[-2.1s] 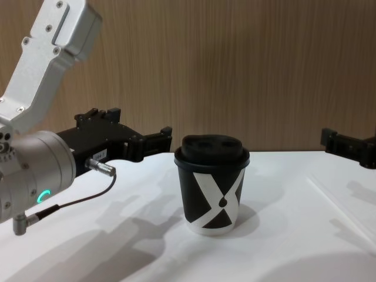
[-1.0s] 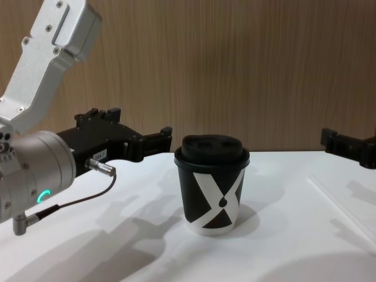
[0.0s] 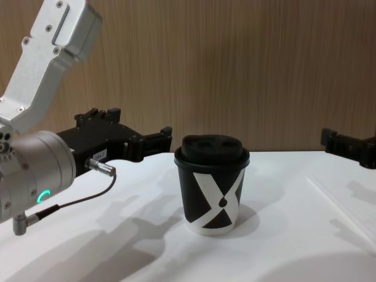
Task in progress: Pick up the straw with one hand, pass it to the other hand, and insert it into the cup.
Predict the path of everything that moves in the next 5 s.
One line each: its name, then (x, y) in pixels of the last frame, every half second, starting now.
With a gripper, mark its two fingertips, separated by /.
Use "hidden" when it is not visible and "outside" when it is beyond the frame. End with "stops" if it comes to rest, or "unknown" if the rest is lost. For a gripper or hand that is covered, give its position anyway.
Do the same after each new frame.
white straw: (346, 212) (346, 212) (346, 212) (346, 212) (346, 212) (346, 212) (346, 212) (346, 212) (343, 213) (340, 213) (346, 164)
right gripper: (324, 138)/(375, 126) (328, 147)/(375, 135) (333, 173)/(375, 161) (336, 202)/(375, 188) (336, 214)/(375, 199) (336, 220)/(375, 206) (340, 223)/(375, 212) (348, 223)/(369, 217) (353, 223)/(363, 220) (356, 224)/(360, 222) (360, 173)/(364, 172)

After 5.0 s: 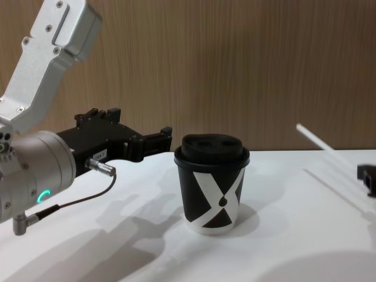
white straw: (346, 164) (329, 98) (298, 41) (267, 8) (251, 0) (241, 0) (232, 0) (233, 5) (233, 10) (234, 14) (234, 14)
left gripper: (116, 115)/(168, 138) (116, 115)/(168, 138) (116, 115)/(168, 138) (116, 115)/(168, 138) (116, 115)/(168, 138) (116, 115)/(168, 138) (116, 115)/(168, 138) (119, 83)/(171, 97) (121, 50)/(175, 55) (126, 20)/(180, 19) (139, 0)/(192, 0)
right gripper: (360, 173)/(364, 172) (342, 108)/(346, 106) (312, 52)/(316, 50) (280, 13)/(284, 12) (262, 0)/(265, 0) (251, 1)/(255, 0) (240, 1)/(244, 0) (241, 7)/(245, 6) (242, 14)/(245, 11) (243, 19)/(246, 16) (243, 19)/(246, 16)

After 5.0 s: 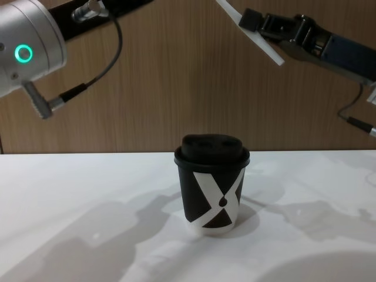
white straw: (234, 14) (234, 14) (234, 14) (234, 14) (234, 14) (234, 14) (234, 14) (231, 14) (227, 15) (221, 13) (211, 14)
left gripper: (139, 0)/(192, 0) (162, 7)/(201, 0) (173, 6)/(208, 0) (184, 4)/(216, 0) (191, 3)/(219, 0) (192, 2)/(214, 0) (193, 1)/(210, 0) (193, 0)/(204, 0) (192, 0)/(197, 0) (186, 0)/(190, 0) (176, 0)/(180, 0)
right gripper: (243, 19)/(246, 16) (243, 19)/(246, 16) (243, 19)/(246, 16) (243, 19)/(246, 16) (243, 19)/(246, 16) (243, 19)/(246, 16) (243, 19)/(246, 16) (241, 17)/(247, 18) (239, 14)/(249, 21) (234, 10)/(255, 25) (232, 7)/(258, 28)

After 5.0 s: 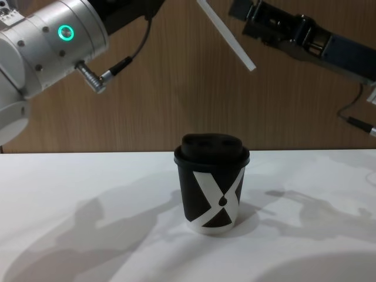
white straw: (211, 14) (196, 19) (192, 26) (194, 36) (197, 47) (200, 56) (204, 64) (206, 71) (207, 74) (208, 77) (211, 80)
left gripper: (176, 0)/(180, 0) (166, 0)/(169, 0) (164, 0)/(168, 0) (174, 0)/(178, 0) (183, 0)/(187, 0) (193, 3)/(197, 2) (200, 11)/(204, 8) (205, 19)/(209, 17) (208, 26)/(212, 23) (210, 31)/(215, 29) (215, 37)/(219, 35)

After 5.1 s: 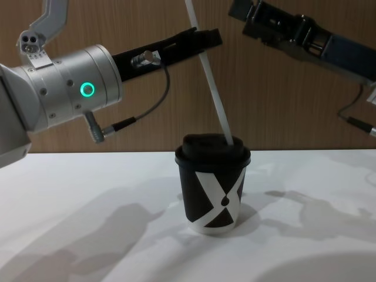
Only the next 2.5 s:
white straw: (211, 81) (222, 89) (243, 120) (243, 125) stops
left gripper: (216, 39)/(220, 36) (221, 42)/(233, 39) (212, 45)/(253, 38) (205, 47)/(253, 37) (193, 50)/(239, 39) (183, 52)/(228, 41)
right gripper: (232, 7)/(258, 28) (232, 7)/(258, 28) (233, 7)/(259, 28) (244, 9)/(269, 30) (278, 18)/(300, 38) (305, 25)/(325, 44)

